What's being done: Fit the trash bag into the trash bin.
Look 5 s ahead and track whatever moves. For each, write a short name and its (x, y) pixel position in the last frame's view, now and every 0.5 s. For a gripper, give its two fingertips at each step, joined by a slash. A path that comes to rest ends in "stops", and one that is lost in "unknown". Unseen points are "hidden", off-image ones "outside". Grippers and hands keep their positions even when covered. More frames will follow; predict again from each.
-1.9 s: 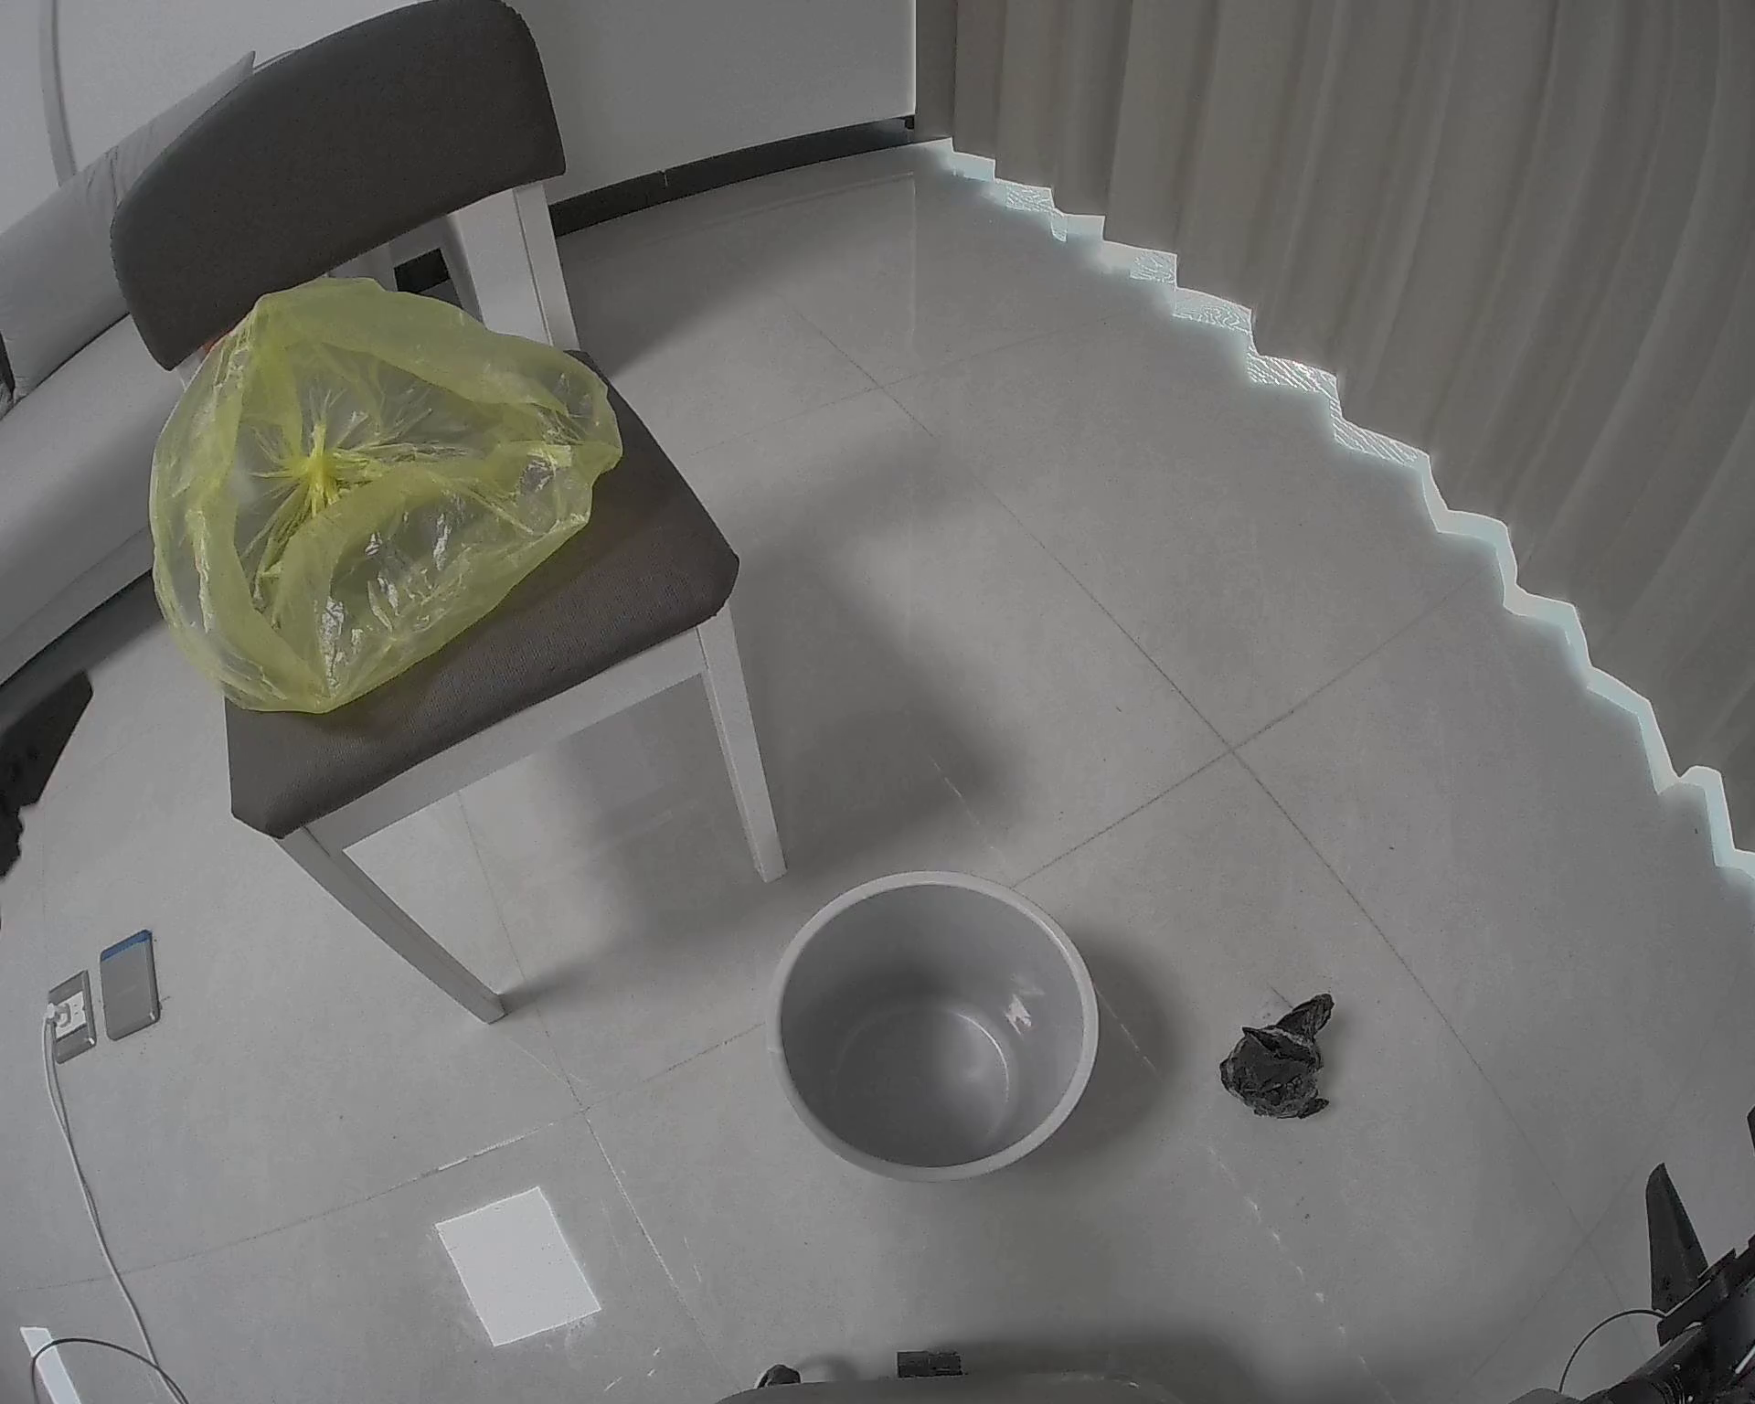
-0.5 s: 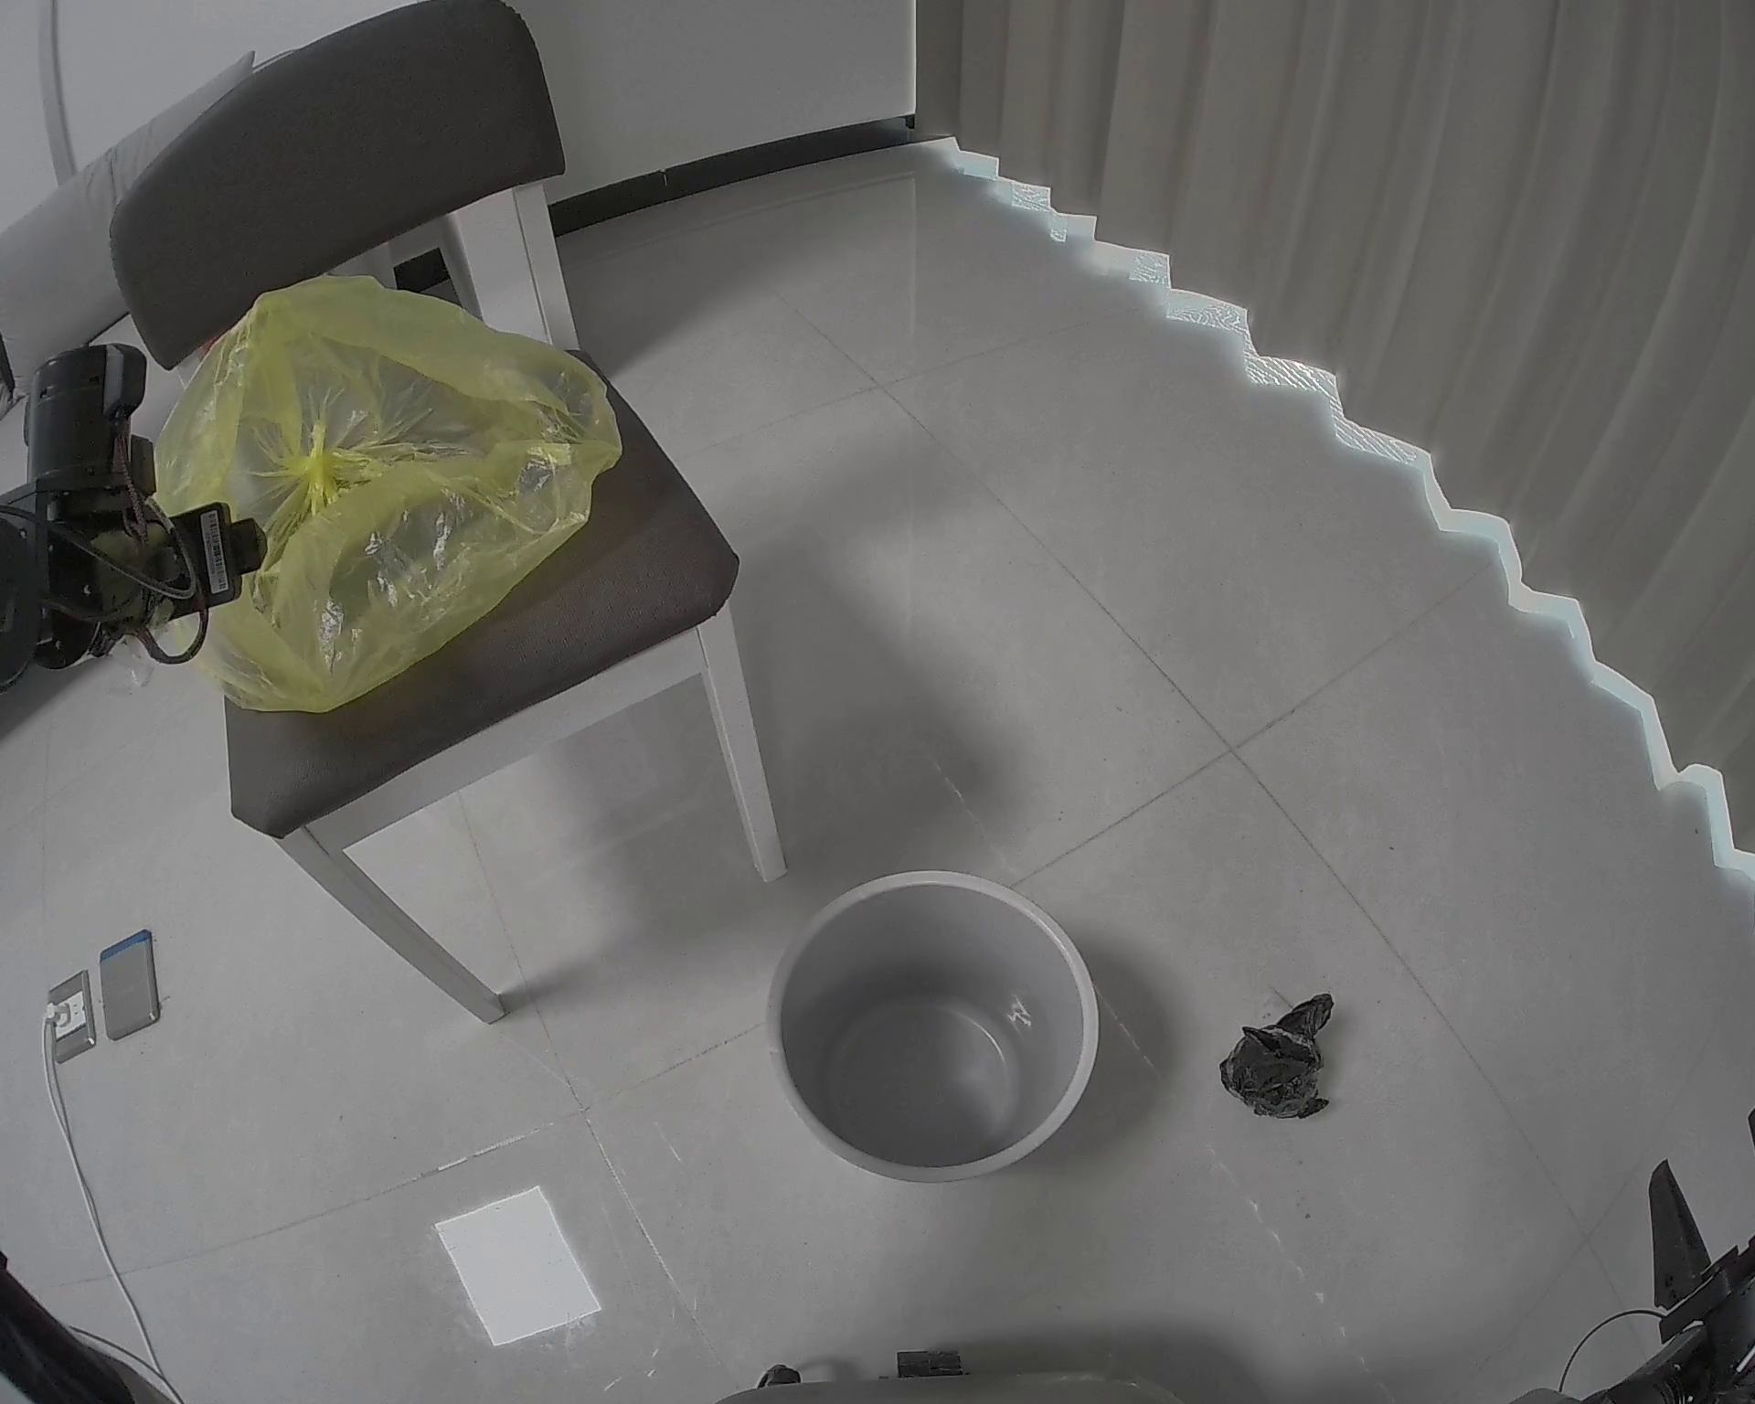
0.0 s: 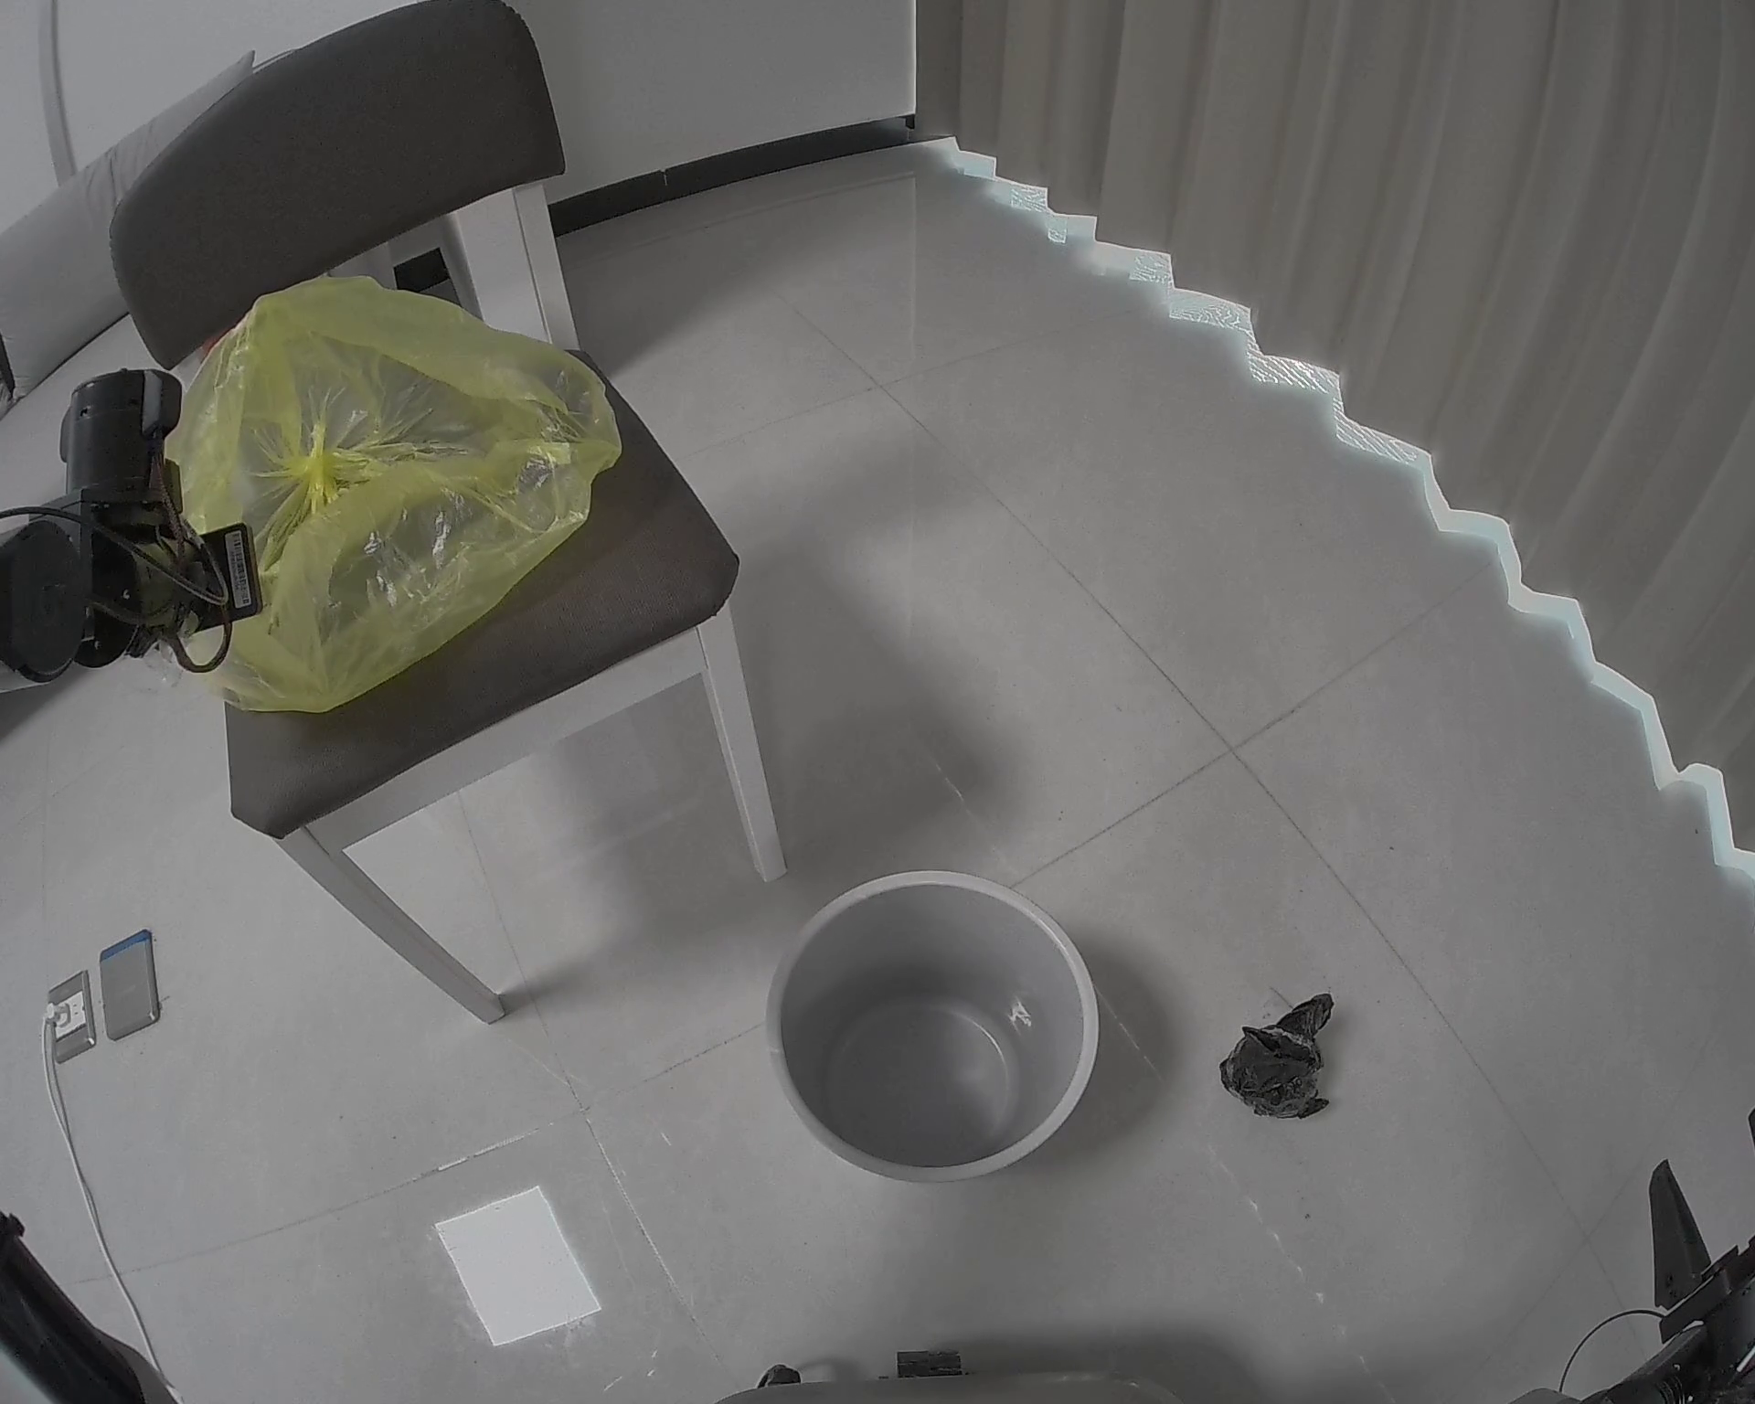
yellow trash bag: (378, 485) (382, 466) (417, 381) (529, 352) (771, 330) (1027, 429) (1168, 534) (1230, 586) (1218, 598) (1173, 586) (1128, 573)
robot's left gripper: (195, 603)/(240, 591) (224, 552)/(230, 550) (272, 323)/(279, 323) (385, 70)/(391, 72) outside (971, 128)/(983, 136) (1179, 275)/(1192, 287) (1277, 331)/(1291, 345) (1312, 340)/(1326, 355) (1164, 189)/(1177, 198) (979, 284)/(994, 285)
robot's right gripper: (1668, 1163)/outside (1680, 1150)/outside outside outside (1698, 447)/(1753, 458) (1659, 347)/(1715, 374) (1584, 492)/(1652, 497) (1464, 579)/(1546, 575) (1488, 607)/(1508, 605) (1484, 612)/(1488, 612) (1410, 626)/(1415, 626)

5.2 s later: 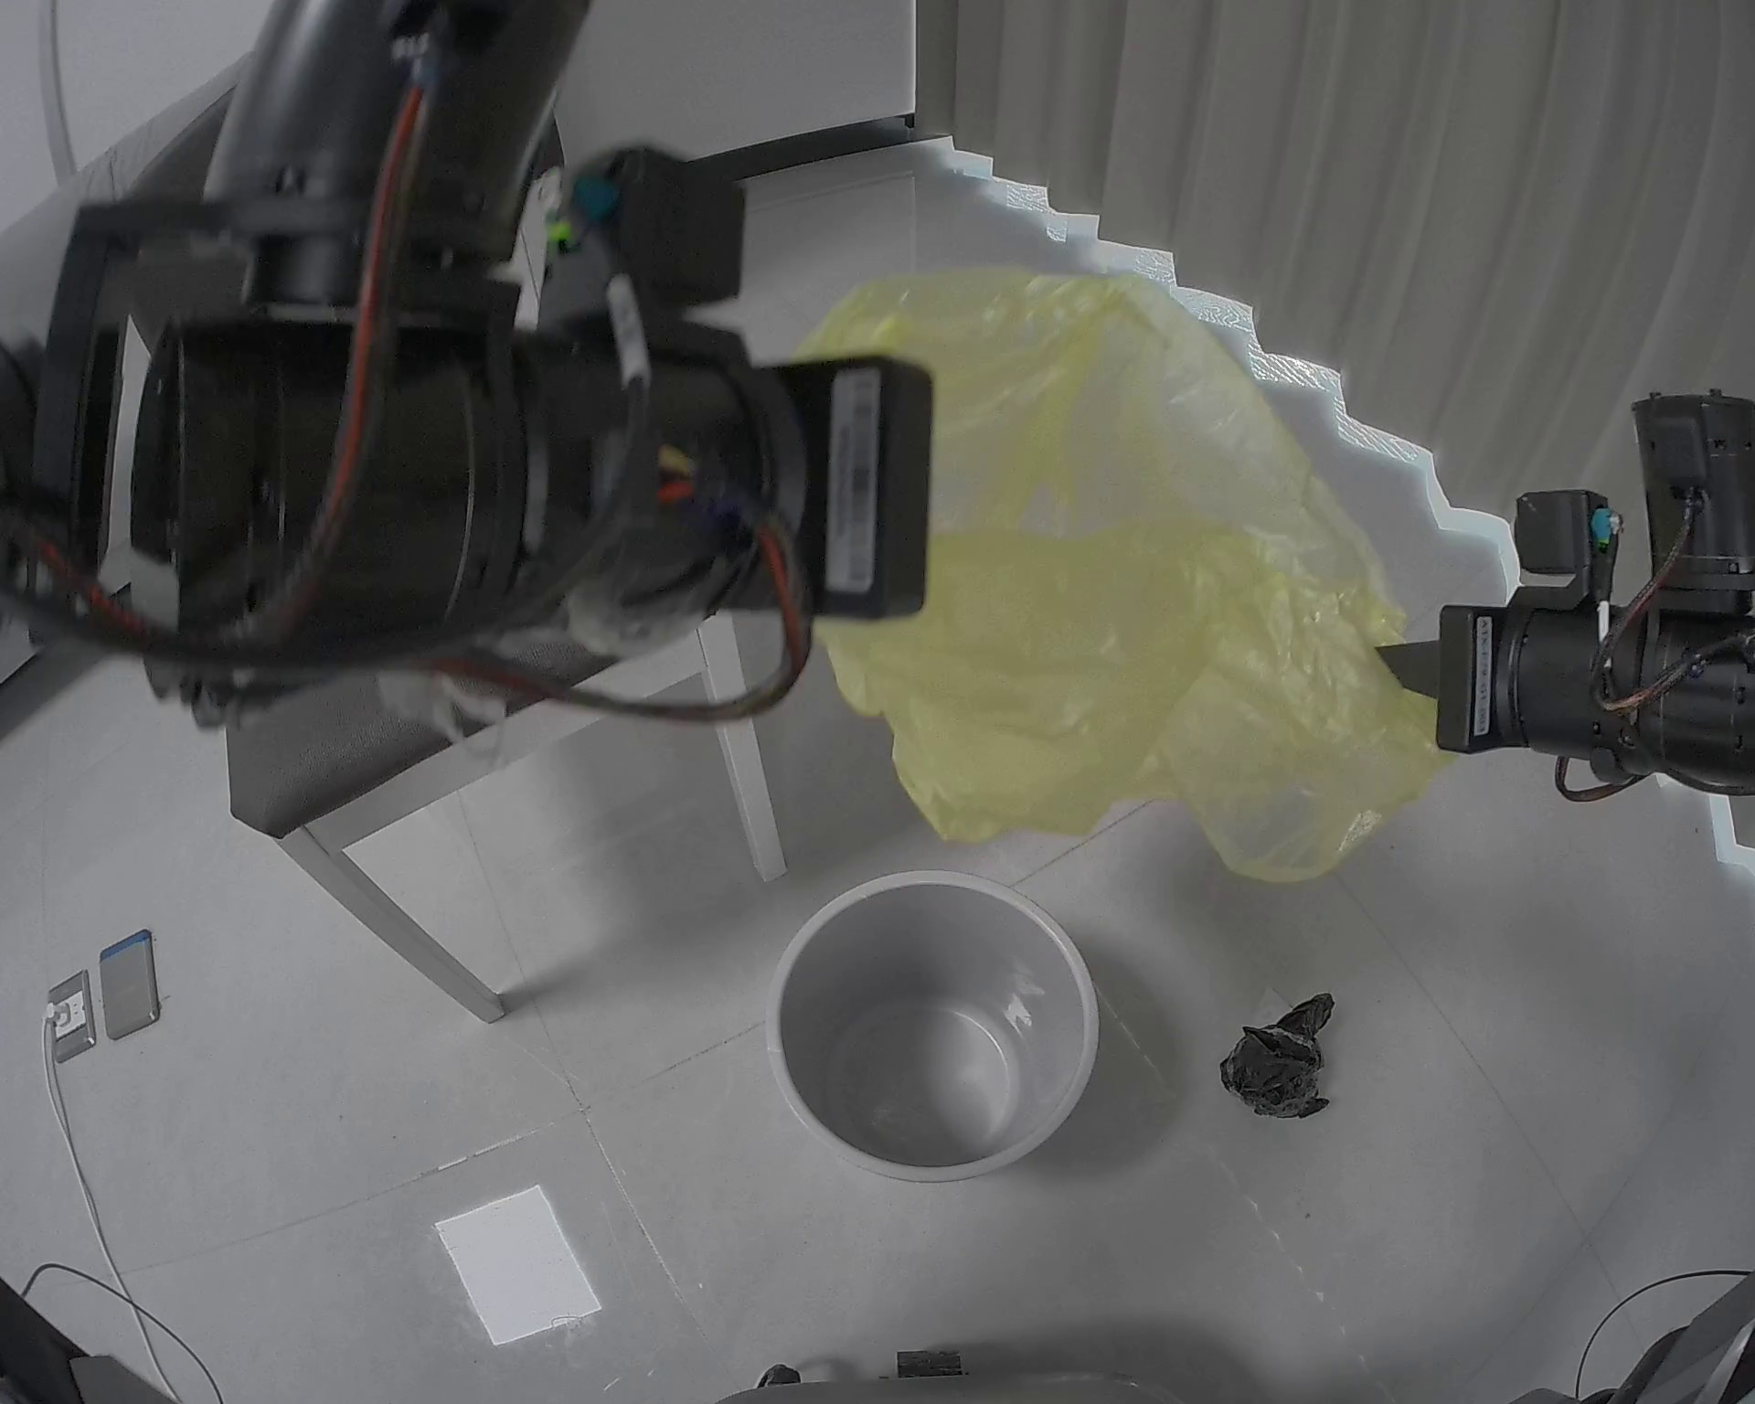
yellow trash bag: (1111, 568) (1044, 715) (978, 862) (938, 971) (957, 954) (943, 993) (930, 1005) (930, 1020) (930, 1031) (919, 1022) (917, 1017)
robot's left gripper: (906, 523)/(920, 524) (780, 708)/(790, 708) (739, 835)/(748, 834) (738, 921)/(746, 921) (768, 904)/(776, 904) (760, 967)/(768, 967) (746, 980)/(753, 979) (766, 1015)/(772, 1015) (749, 1030)/(756, 1030) (746, 1022)/(753, 1022) (701, 1018)/(816, 1012)
robot's right gripper: (1369, 665)/(1375, 665) (1307, 785)/(1313, 784) (1223, 858)/(1229, 857) (1162, 957)/(1168, 954) (1176, 946)/(1181, 944) (1151, 976)/(1156, 974) (1118, 1001)/(1123, 999) (1128, 1021)/(1133, 1019) (1122, 1041)/(1170, 1022) (1083, 980)/(1196, 938) (1030, 956)/(1143, 913)

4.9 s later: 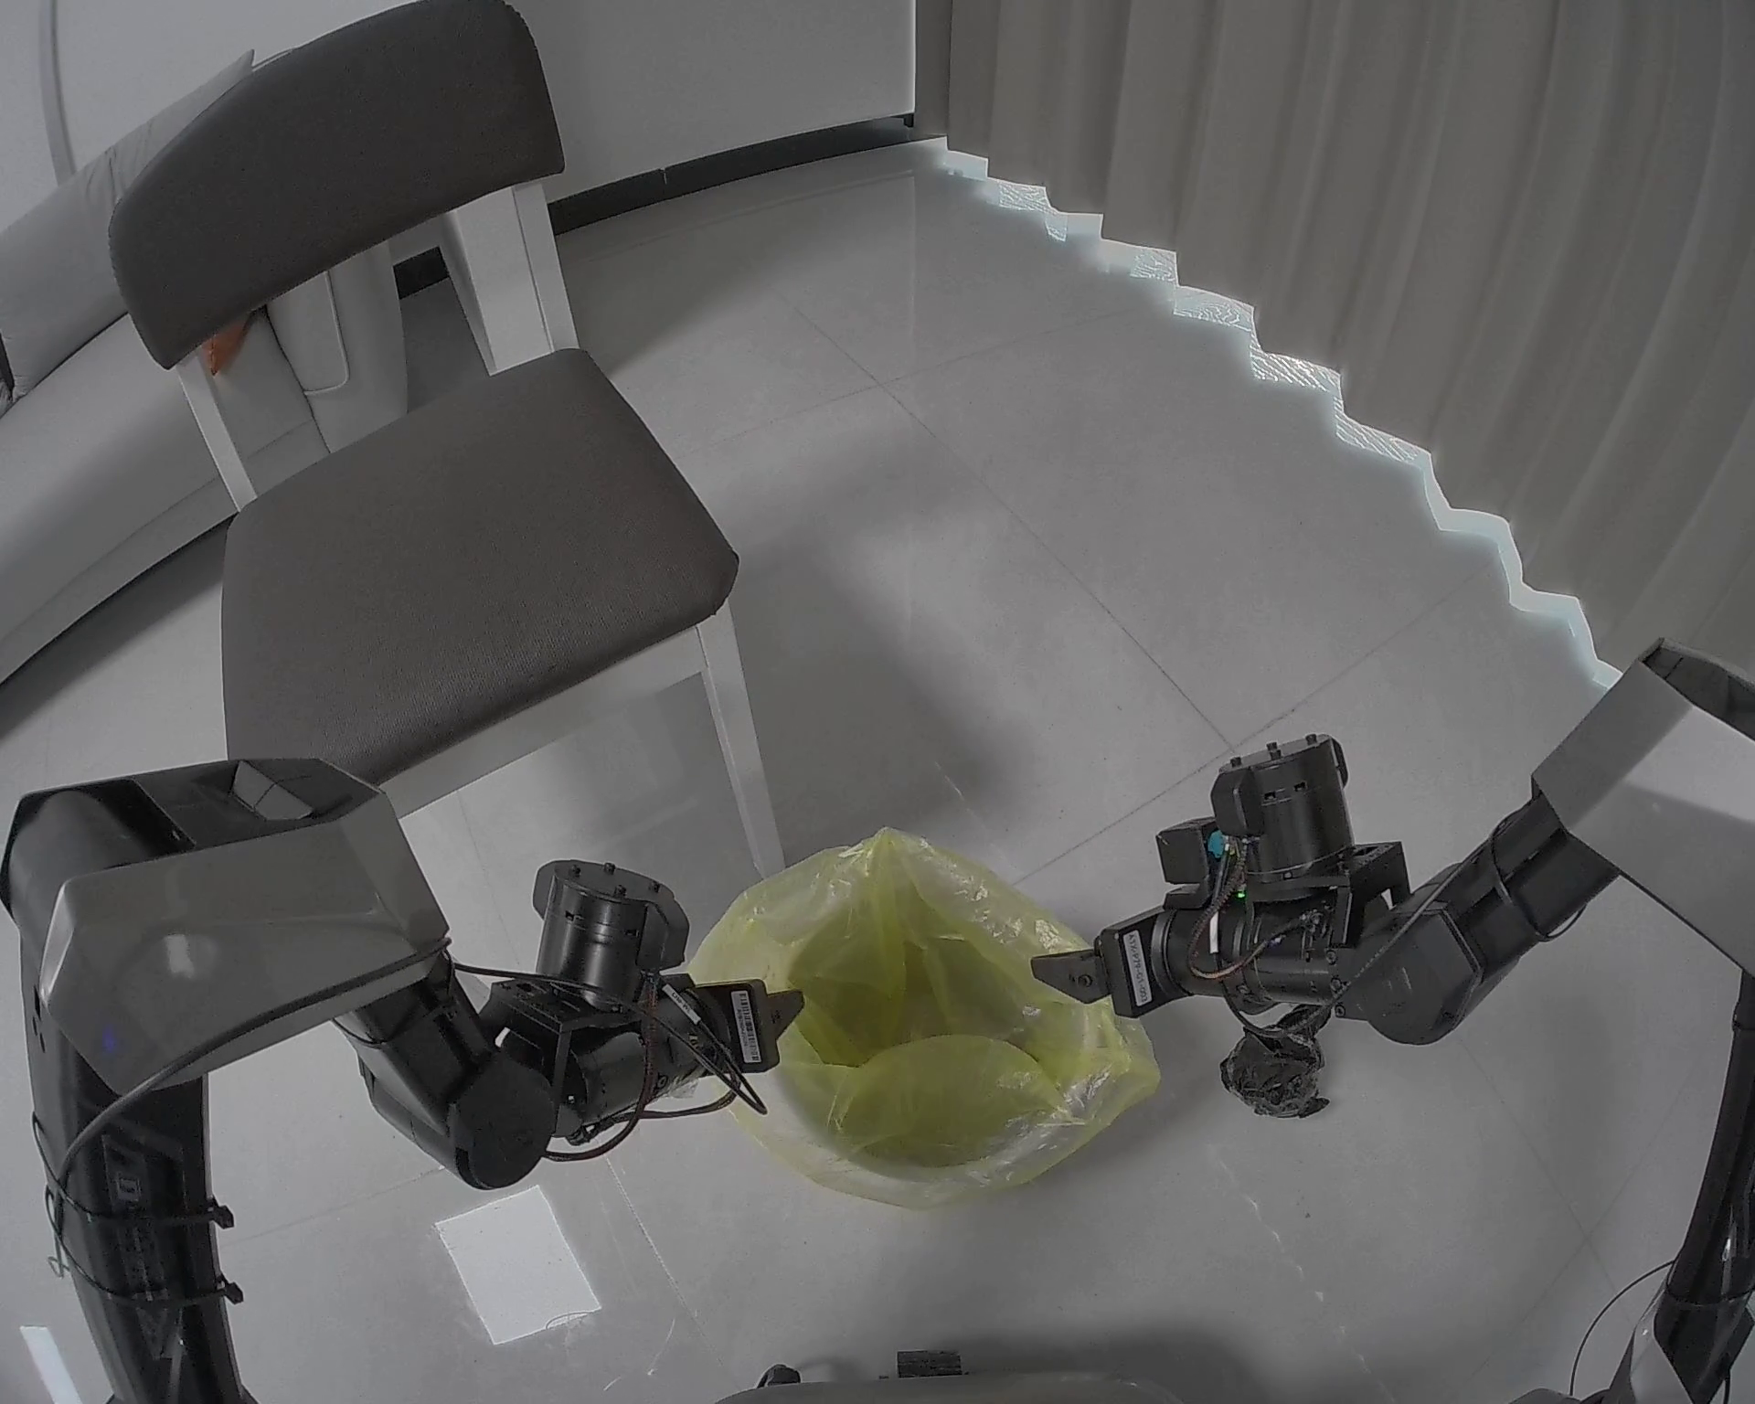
robot's left gripper: (718, 1013)/(798, 1008) (678, 1013)/(805, 1006) (662, 1001)/(791, 993) (651, 1003)/(779, 994) (649, 994)/(777, 983) (648, 985)/(773, 973) (650, 990)/(774, 978) (656, 964)/(778, 949) (675, 946)/(788, 929) (668, 956)/(774, 937) (642, 920)/(752, 898)
robot's right gripper: (1040, 964)/(1154, 921) (994, 935)/(1104, 890) (981, 962)/(1084, 905) (1040, 925)/(1045, 922) (1056, 866)/(1060, 864) (1065, 867)/(1070, 865) (1071, 891)/(1076, 888) (1032, 881)/(1136, 827) (1118, 849)/(1232, 803) (1233, 915)/(1341, 870) (1246, 975)/(1348, 933)

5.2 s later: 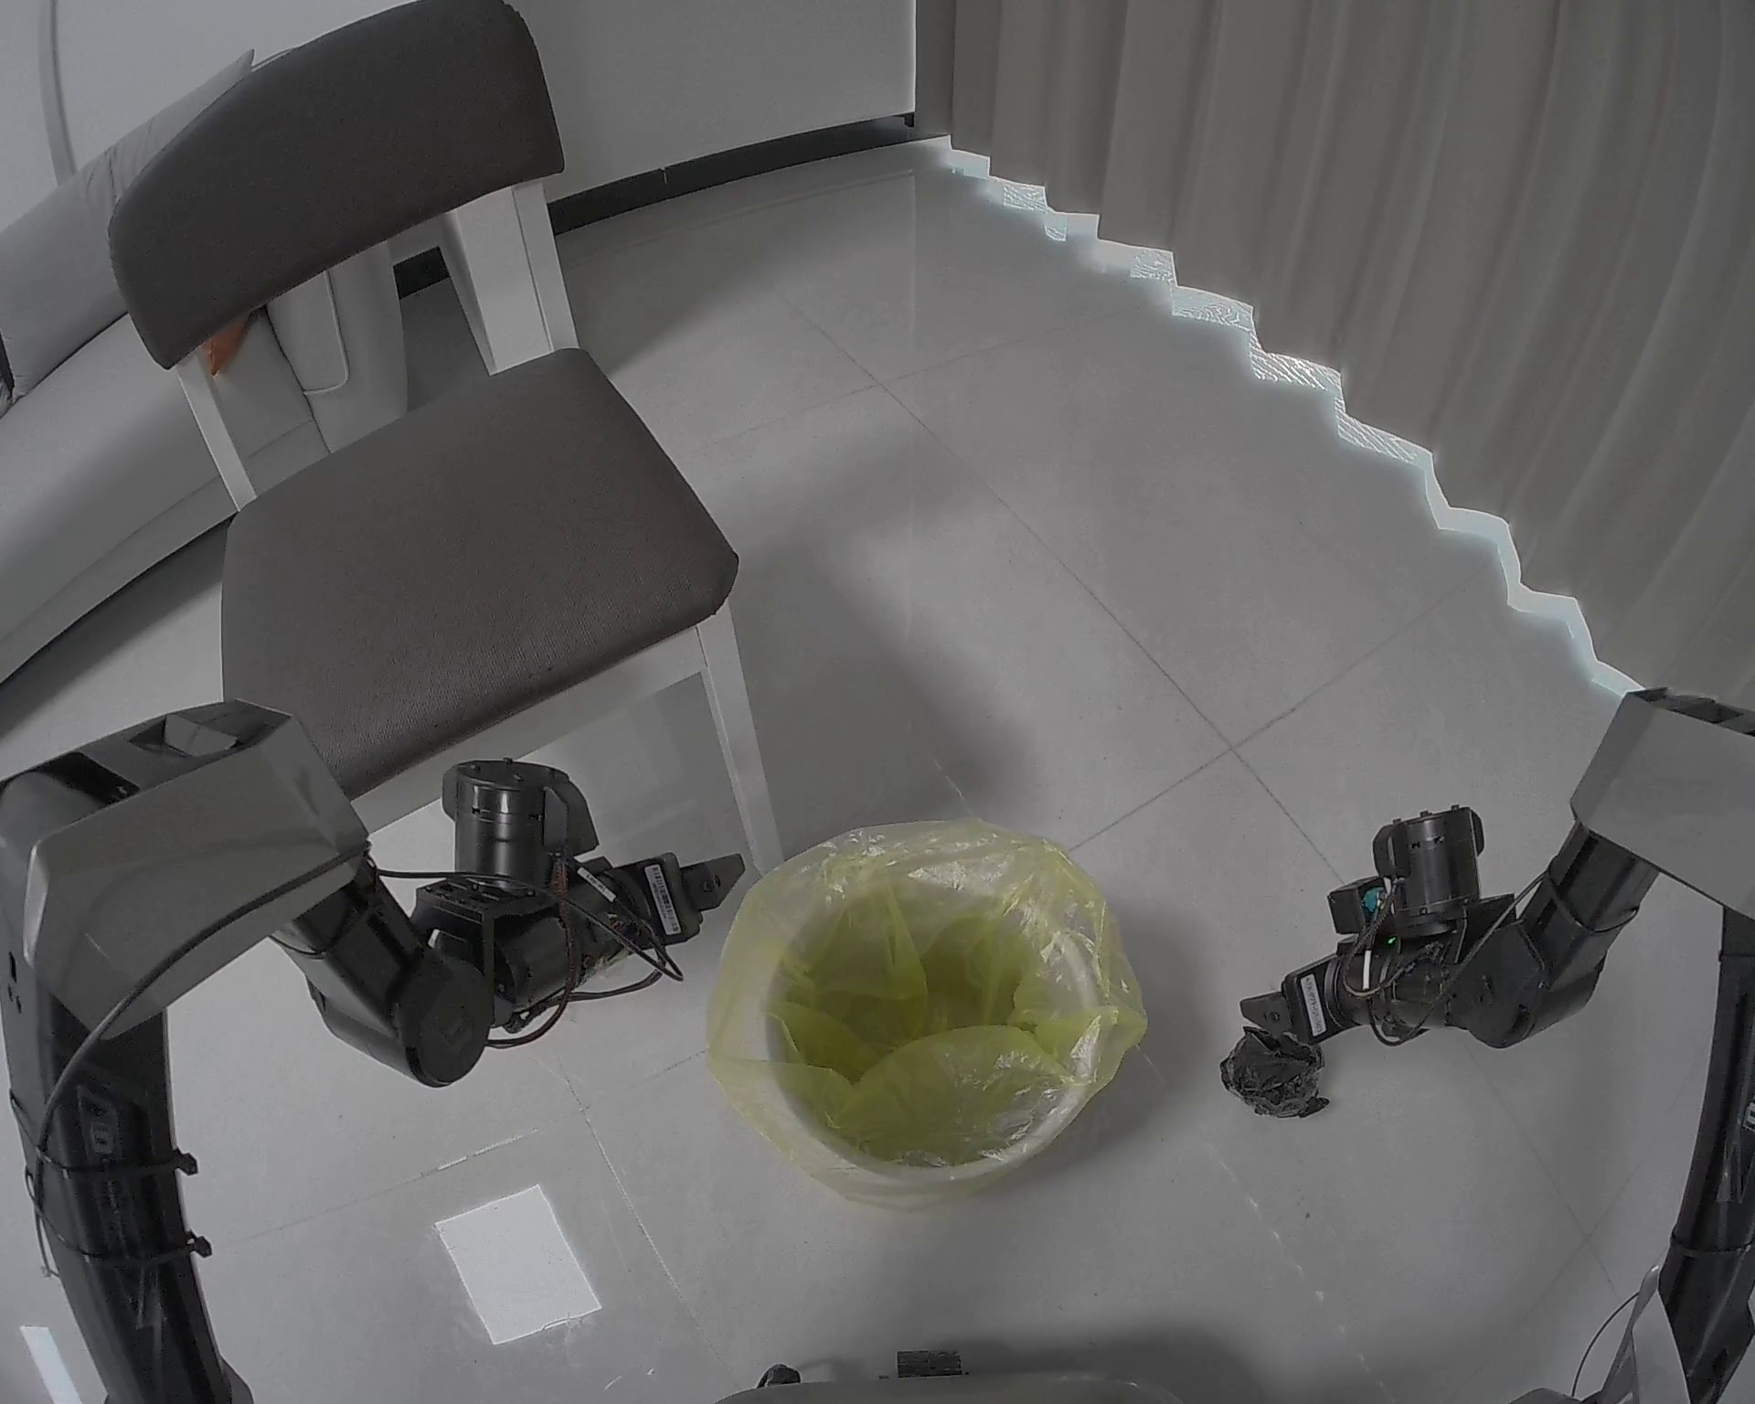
yellow trash bag: (924, 1006) (924, 1006) (921, 962) (921, 967) (921, 975) (921, 979) (921, 979) (921, 979) (921, 979) (921, 979) (920, 963)
crumpled black plastic: (1278, 1061) (1278, 1061) (1270, 1045) (1272, 1039) (1272, 1037) (1272, 1039) (1272, 1041) (1272, 1040) (1272, 1039) (1272, 1039) (1271, 1024)
robot's left gripper: (628, 899)/(740, 875) (633, 882)/(744, 866) (605, 851)/(713, 832) (606, 851)/(712, 832) (607, 859)/(714, 840) (610, 856)/(715, 839) (616, 865)/(722, 849) (619, 856)/(724, 840) (609, 852)/(714, 835) (603, 844)/(707, 827) (614, 852)/(717, 839)
robot's right gripper: (1249, 1004)/(1347, 962) (1258, 1027)/(1350, 986) (1236, 1047)/(1327, 1002) (1228, 1043)/(1317, 988) (1239, 1038)/(1326, 982) (1241, 1020)/(1327, 965) (1235, 1042)/(1317, 982) (1215, 1025)/(1297, 964) (1205, 1028)/(1287, 963) (1261, 1027)/(1342, 964) (1260, 1015)/(1341, 954)

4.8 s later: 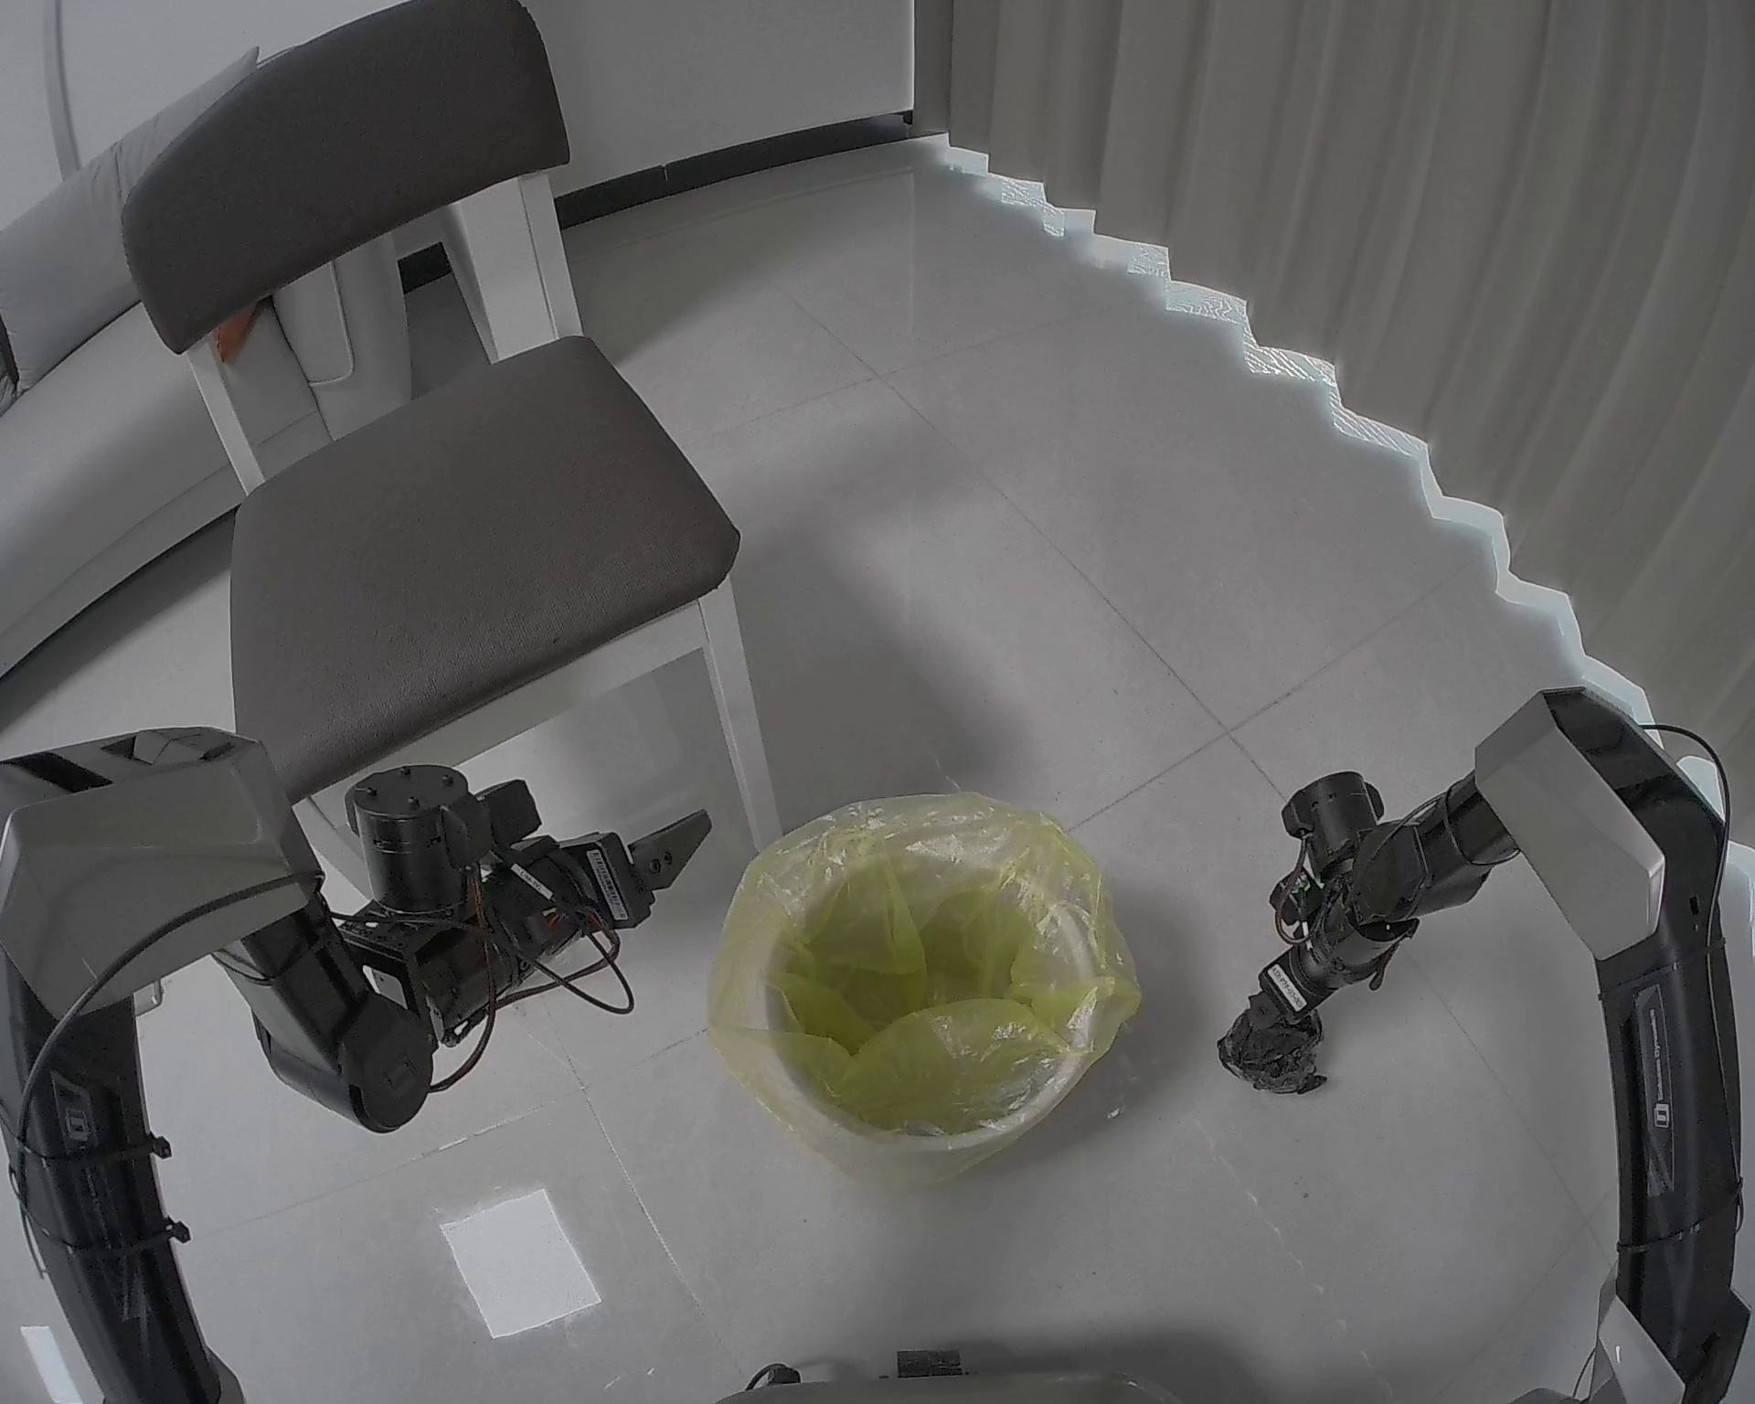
yellow trash bag: (921, 979) (917, 940) (916, 924) stops
crumpled black plastic: (1272, 1039) (1268, 1002) stops
robot's left gripper: (603, 847)/(708, 832) (614, 848)/(717, 835) (628, 842)/(733, 831) (634, 855)/(738, 845) (629, 857)/(733, 848) (624, 859)/(728, 850) (627, 859)/(731, 851) stops
robot's right gripper: (1259, 1019)/(1340, 957) (1258, 1004)/(1341, 943) (1200, 954)/(1290, 902) (1202, 895)/(1290, 851) (1215, 961)/(1297, 912) (1231, 937)/(1315, 888) (1261, 975)/(1346, 925) (1236, 966)/(1321, 917) (1236, 989)/(1324, 939) (1220, 991)/(1311, 945) (1269, 983)/(1273, 980)

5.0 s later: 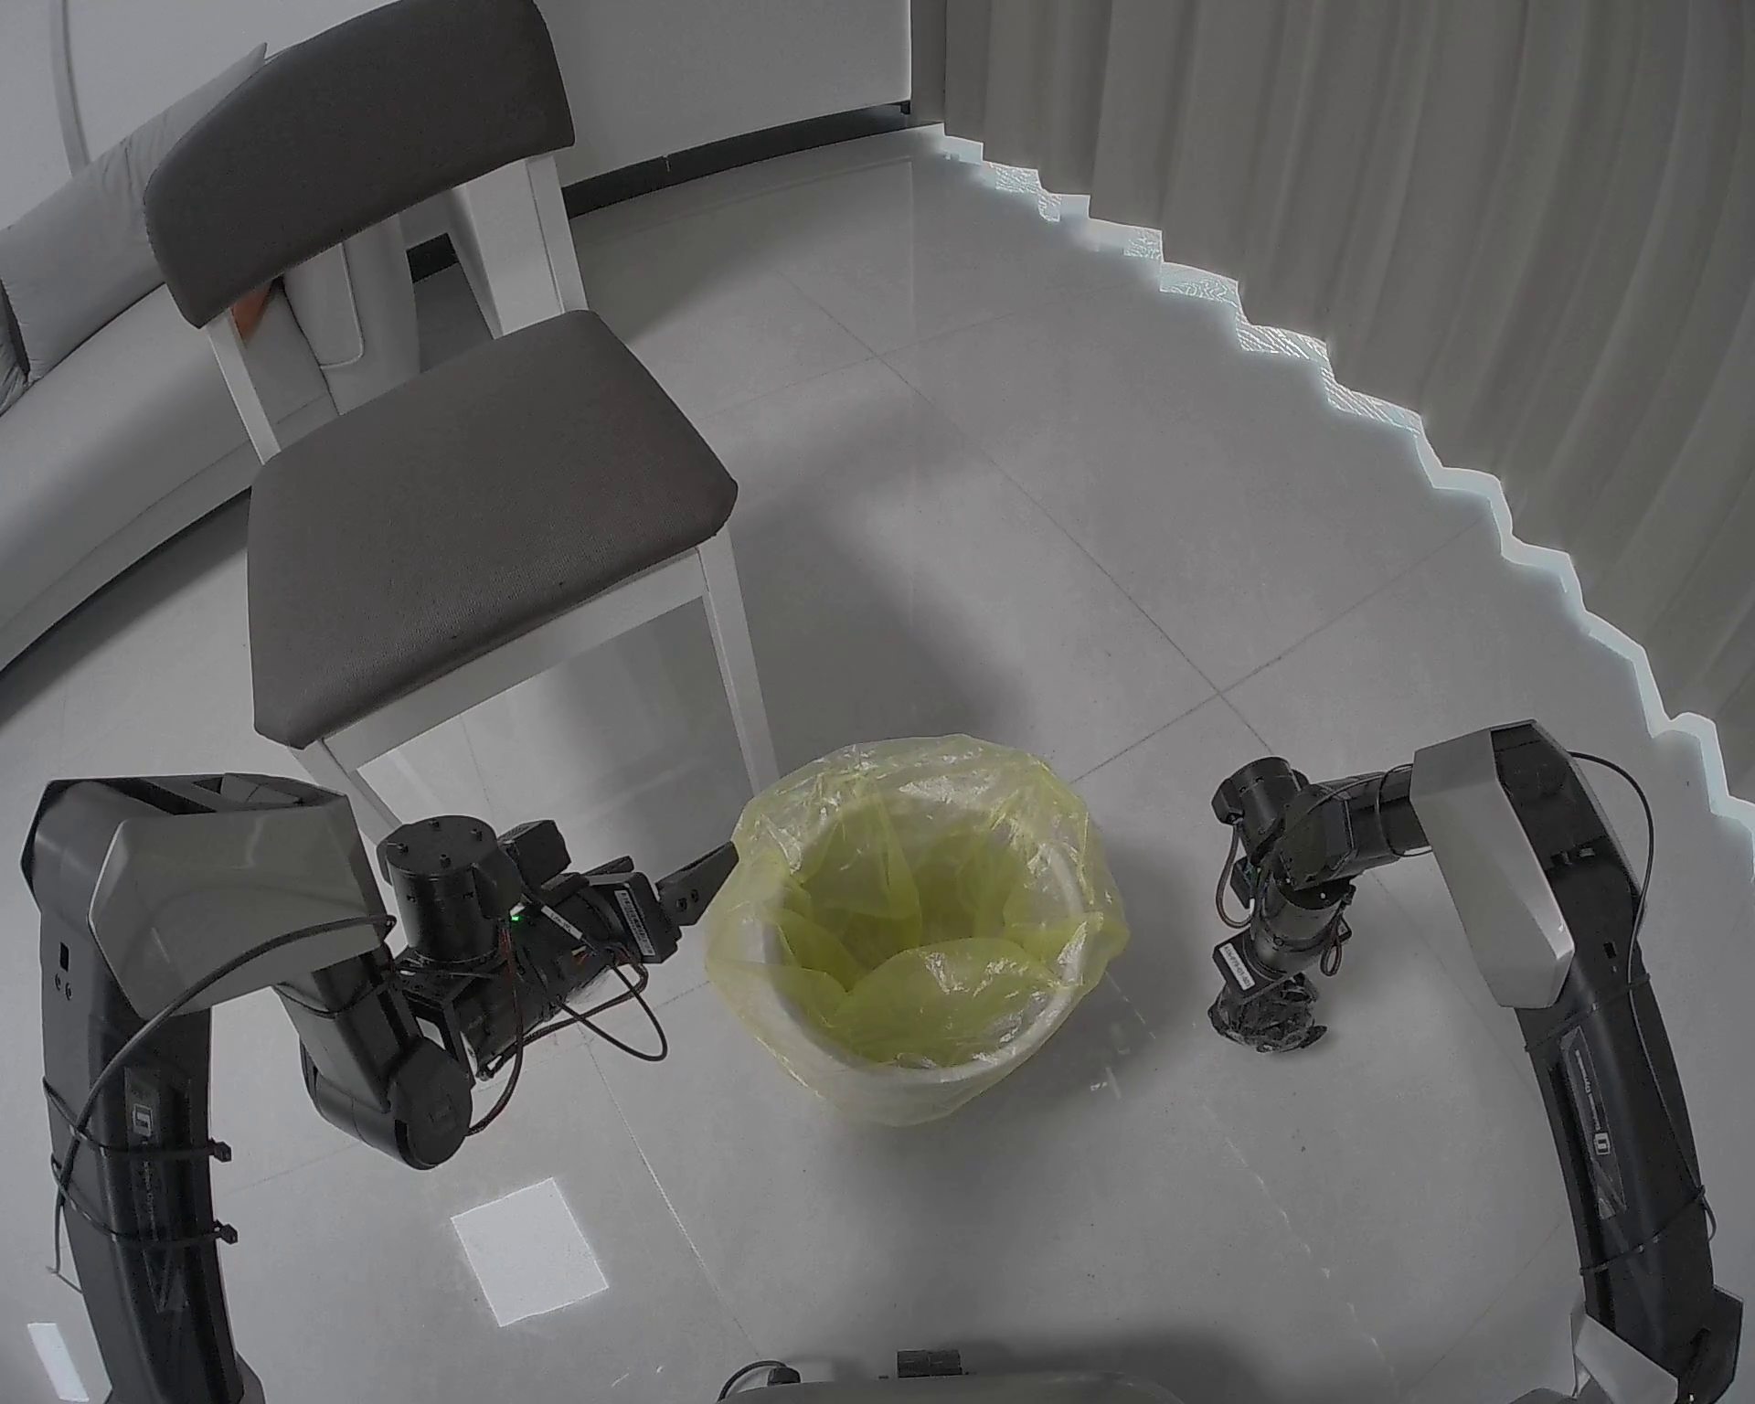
crumpled black plastic: (1267, 1001) (1267, 946) (1107, 828) (966, 829) (941, 880) (941, 935) (941, 990) (935, 997) (929, 1004) (924, 1008) (910, 1015)
robot's left gripper: (634, 871)/(735, 863) (627, 866)/(729, 859) (564, 861)/(666, 849) (534, 857)/(637, 841) (535, 855)/(638, 837) (536, 862)/(639, 845) (540, 866)/(643, 849) stops
robot's right gripper: (1269, 983)/(1273, 980) (1285, 928)/(1290, 925) (1172, 763)/(1178, 759) (1005, 781)/(1012, 775) (929, 850)/(935, 844) (954, 903)/(960, 898) (964, 971)/(970, 966) (942, 945)/(948, 940) (942, 990)/(947, 986) (938, 990)/(943, 985) (901, 1000)/(1001, 925)

